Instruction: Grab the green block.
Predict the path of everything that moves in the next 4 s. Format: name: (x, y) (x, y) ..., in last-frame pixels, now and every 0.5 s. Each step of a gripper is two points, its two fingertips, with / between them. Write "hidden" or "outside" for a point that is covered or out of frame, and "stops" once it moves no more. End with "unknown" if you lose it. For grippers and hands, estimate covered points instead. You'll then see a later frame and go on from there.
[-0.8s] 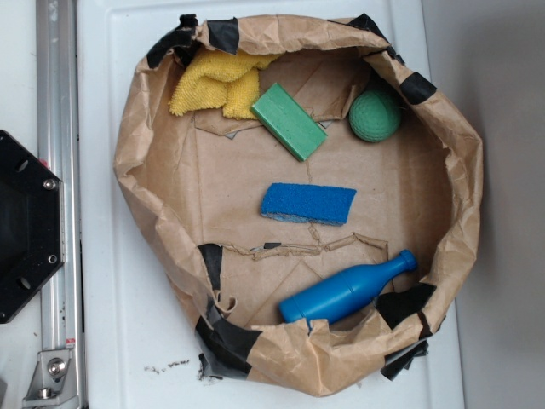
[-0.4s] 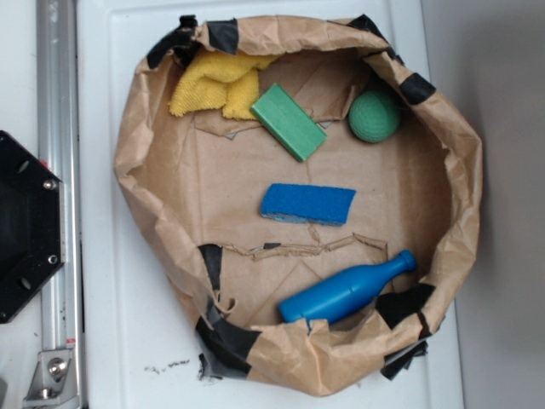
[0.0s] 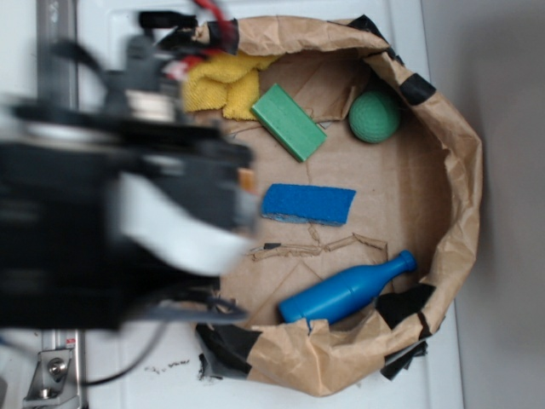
green block: (289, 122) (289, 122) (289, 122) (290, 121) hidden hidden (285, 123) (266, 121) (254, 120)
yellow cloth: (219, 83) (219, 82) (221, 78) (232, 68) hidden hidden (217, 84) (209, 89) (204, 92)
black robot gripper: (175, 256)/(166, 111) (287, 220)/(308, 95) (126, 169)/(211, 78) (155, 157)/(231, 68) (220, 198)/(288, 111) (241, 193)/(303, 109) (255, 153)/(310, 94) (242, 147)/(286, 99) (234, 143)/(272, 101)

